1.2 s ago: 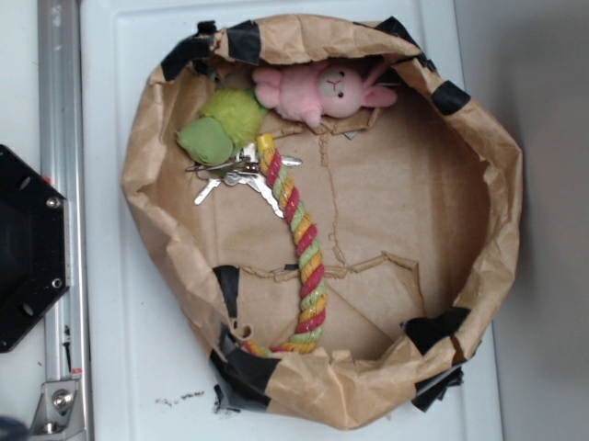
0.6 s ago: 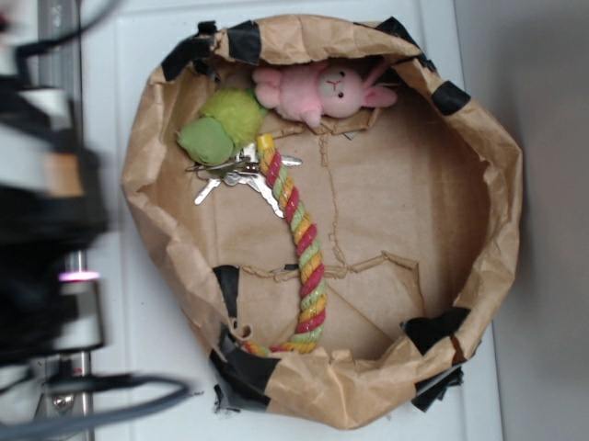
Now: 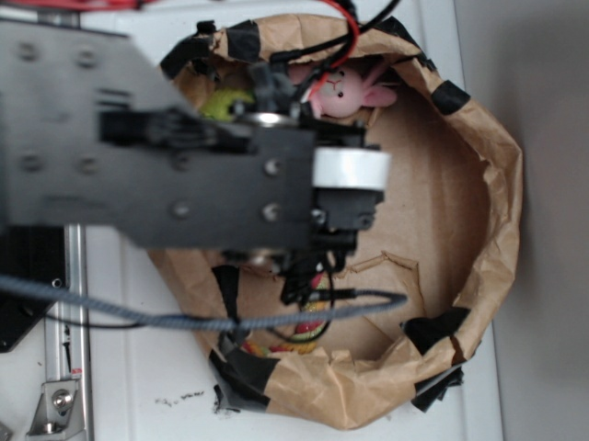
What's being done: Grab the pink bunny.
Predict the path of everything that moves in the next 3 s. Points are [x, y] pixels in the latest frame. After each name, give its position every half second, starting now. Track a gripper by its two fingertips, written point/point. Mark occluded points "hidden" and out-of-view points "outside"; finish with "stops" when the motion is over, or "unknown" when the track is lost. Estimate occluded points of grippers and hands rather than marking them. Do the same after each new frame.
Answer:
pink plush bunny: [318, 93] [318, 93] [318, 93] [324, 93] [330, 94] [330, 96] [350, 148]
robot's right gripper: [280, 118]/[294, 216] [312, 98]/[314, 184] [314, 68]/[310, 151] [306, 34]/[299, 115] [313, 24]/[308, 91] [314, 38]/[311, 82] [335, 131]/[322, 179]

